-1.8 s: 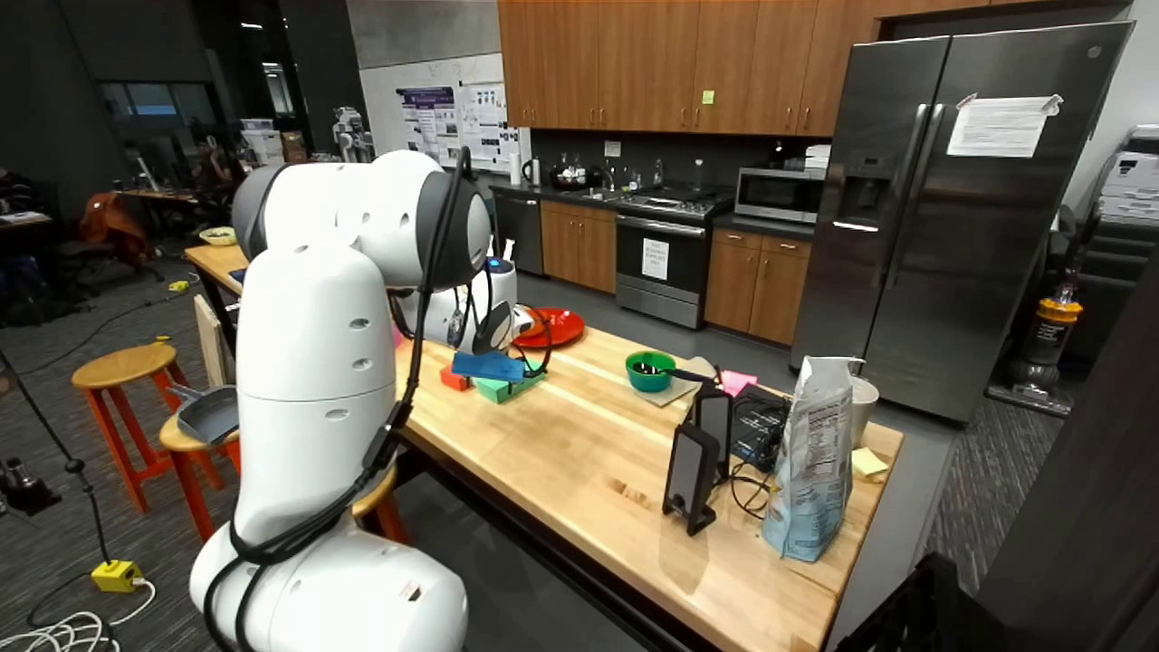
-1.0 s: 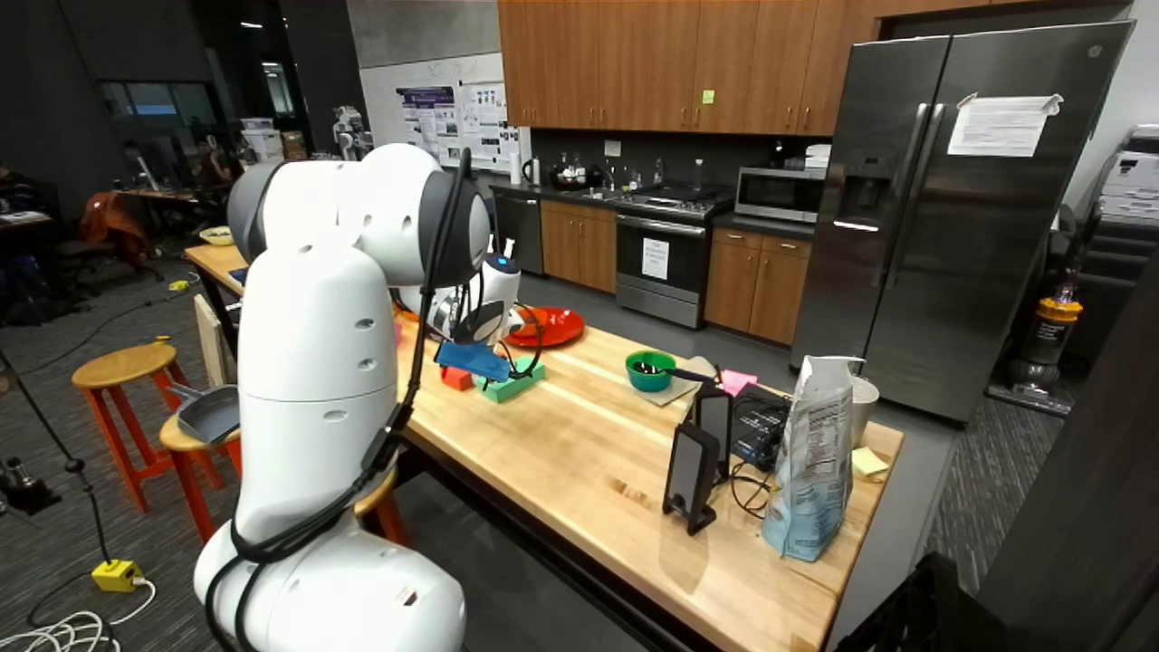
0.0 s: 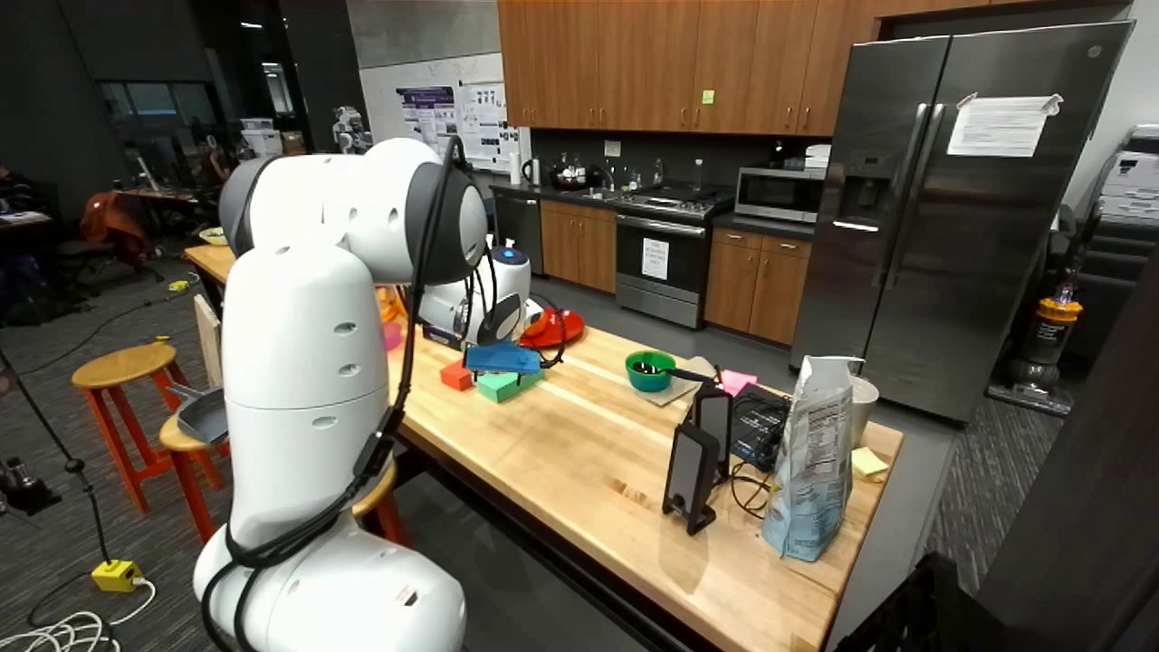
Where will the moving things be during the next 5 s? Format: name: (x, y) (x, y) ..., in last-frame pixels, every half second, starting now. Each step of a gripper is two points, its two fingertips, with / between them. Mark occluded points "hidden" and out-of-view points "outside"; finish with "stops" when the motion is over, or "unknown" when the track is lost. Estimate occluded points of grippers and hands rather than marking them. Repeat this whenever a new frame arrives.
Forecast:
gripper: (517, 382)/(479, 380) (513, 394)/(475, 393) (497, 390)/(459, 389) (483, 386)/(445, 382) (497, 374)/(459, 371) (518, 380)/(481, 381) (522, 390)/(485, 393) (511, 382)/(474, 384) (495, 380)/(458, 376) stops

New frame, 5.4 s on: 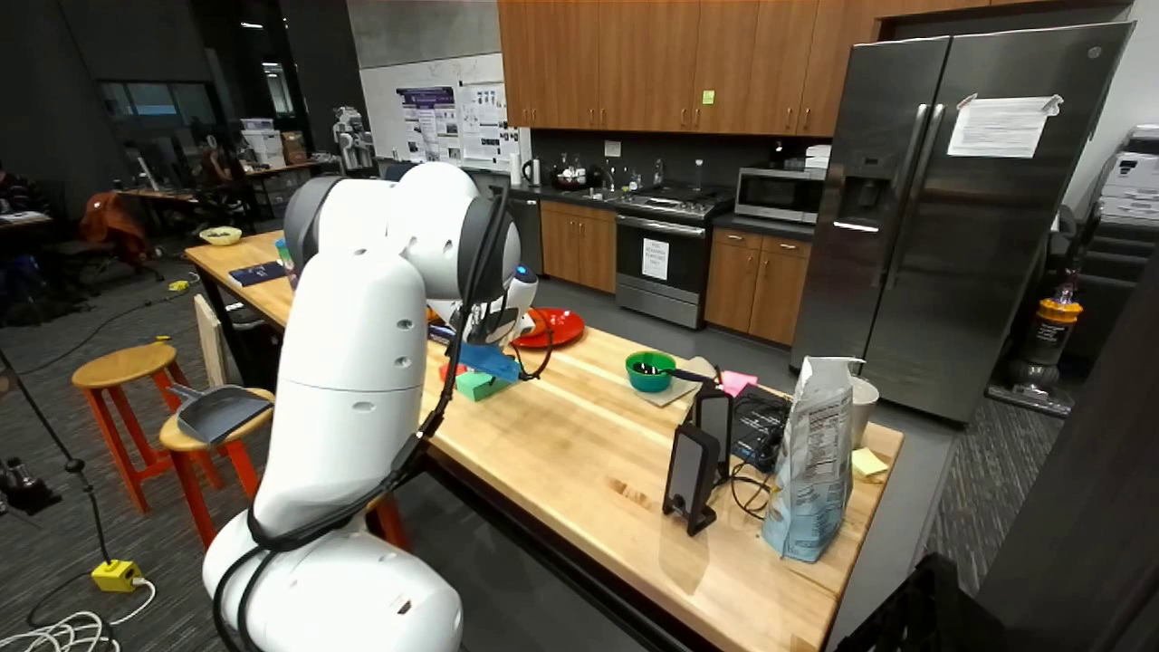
gripper: (490, 381)/(456, 369) (512, 362)/(475, 355) (534, 326)/(495, 326) (577, 305)/(536, 315) (601, 317)/(555, 329) (560, 333)/(504, 334) (549, 327)/(488, 326) (538, 330)/(475, 325) (545, 323)/(481, 319) stops

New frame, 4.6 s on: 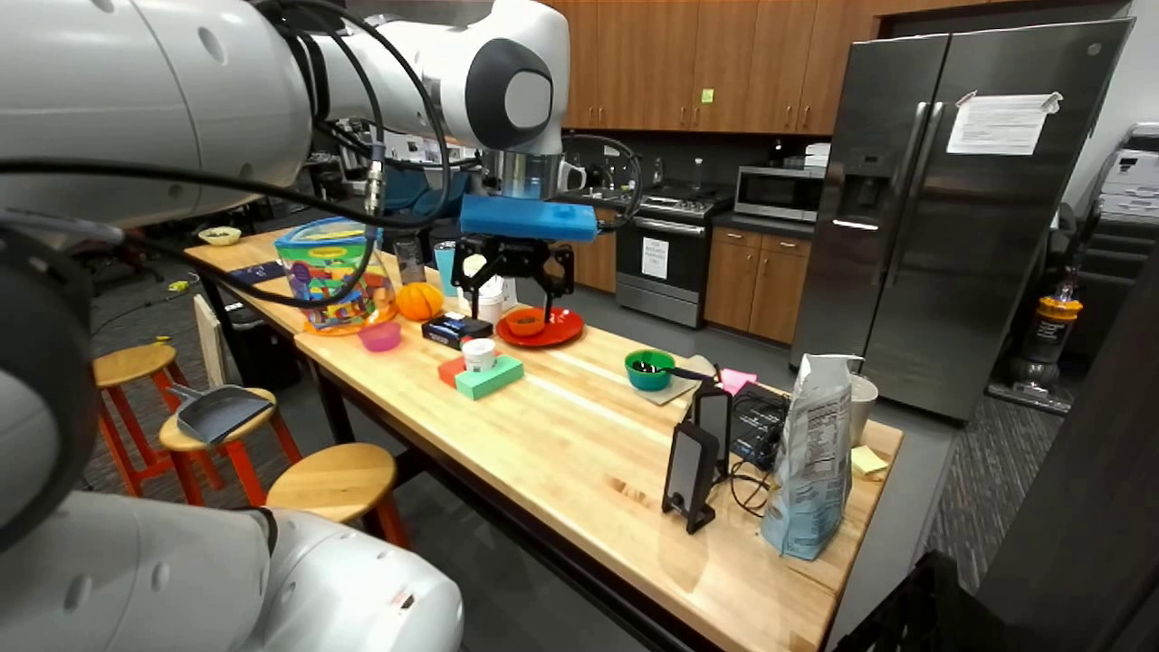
gripper: (546, 323)/(481, 320) (546, 323)/(481, 320) (546, 324)/(481, 320) (544, 325)/(480, 322) (533, 331)/(469, 330) (513, 343)/(455, 340) (402, 339)/(344, 338) (285, 351)/(219, 360) (306, 365)/(238, 370) (364, 359)/(300, 367) (406, 364)/(344, 380)

